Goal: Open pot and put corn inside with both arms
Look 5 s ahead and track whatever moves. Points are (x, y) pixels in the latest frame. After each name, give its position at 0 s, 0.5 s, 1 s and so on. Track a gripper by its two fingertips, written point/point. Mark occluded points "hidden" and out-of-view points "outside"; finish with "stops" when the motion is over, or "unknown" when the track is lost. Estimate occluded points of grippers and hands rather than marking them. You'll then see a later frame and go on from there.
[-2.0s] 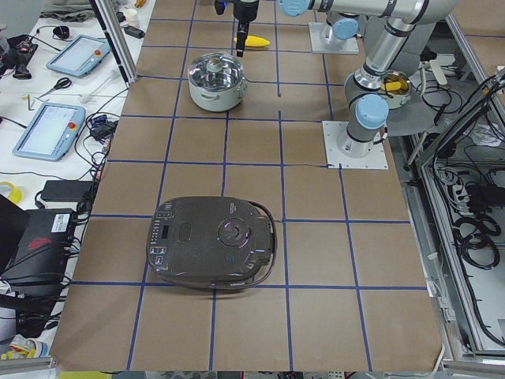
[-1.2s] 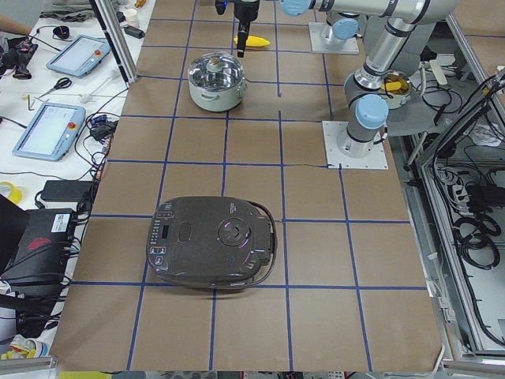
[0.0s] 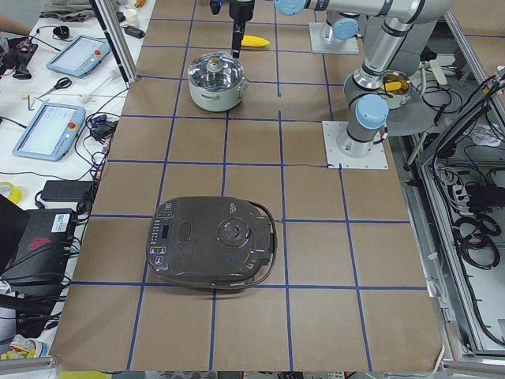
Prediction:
robot's left gripper: (235, 59)/(238, 44) (230, 55)/(232, 40) (228, 56)/(230, 41) (228, 56)/(231, 41) (228, 56)/(231, 41) (229, 55)/(232, 40) (229, 56)/(232, 40) (229, 56)/(232, 41) (221, 56)/(224, 41) (209, 59)/(212, 45) (209, 65)/(211, 51)
robot's right gripper: outside outside outside outside outside outside outside outside outside (240, 12)/(242, 1) (244, 32)/(246, 21)

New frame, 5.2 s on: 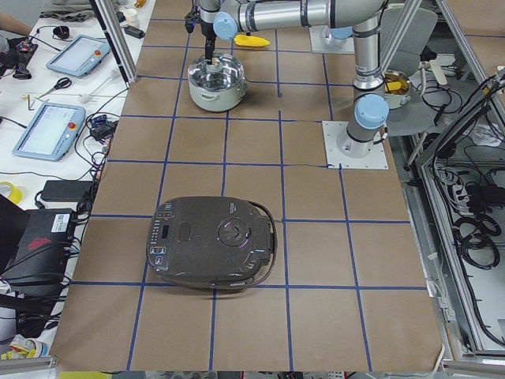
glass pot lid: (215, 71) (215, 71) (215, 71) (213, 69) (212, 67) (209, 72) (204, 91) (208, 116) (212, 141) (216, 159) (218, 161)
yellow corn cob: (252, 41) (252, 41) (251, 39) (246, 33) (241, 26) (238, 21) hidden hidden hidden (215, 78) (215, 79)
robot's left gripper: (210, 66)/(212, 52) (213, 69)/(215, 56) (213, 69)/(215, 59) (213, 70)/(215, 61) (211, 67)/(213, 60) (207, 64)/(208, 56) (202, 91)/(203, 83) (206, 128)/(208, 119) (210, 150)/(213, 141) (213, 158)/(215, 149) (215, 159)/(217, 150)
robot's right gripper: (248, 39)/(251, 28) (250, 47)/(254, 38) (249, 49)/(252, 40) (248, 47)/(249, 43) (240, 38)/(241, 33) (226, 22)/(227, 18) (215, 17)/(217, 12) (206, 42)/(207, 37) (208, 64)/(208, 59) (210, 69)/(210, 57) (207, 51)/(208, 38)

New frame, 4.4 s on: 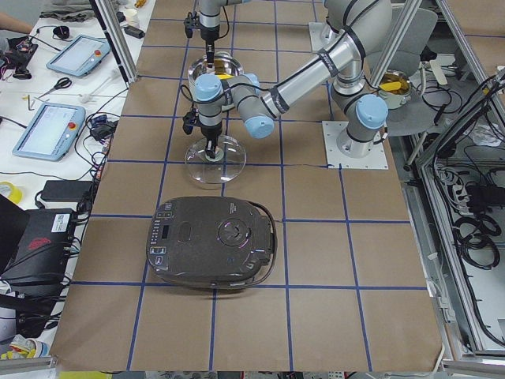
robot's left gripper: (213, 158)/(214, 148) (214, 159)/(216, 149) (216, 160)/(218, 150) (217, 160)/(219, 151) (217, 161)/(219, 152) (217, 163)/(219, 149) (212, 156)/(215, 139) (208, 115)/(209, 98) (212, 67)/(213, 52) (225, 49)/(227, 35) (234, 49)/(236, 35)
robot's right gripper: (210, 69)/(210, 59) (208, 58)/(208, 45) (210, 33)/(213, 20) (229, 3)/outside outside outside stops

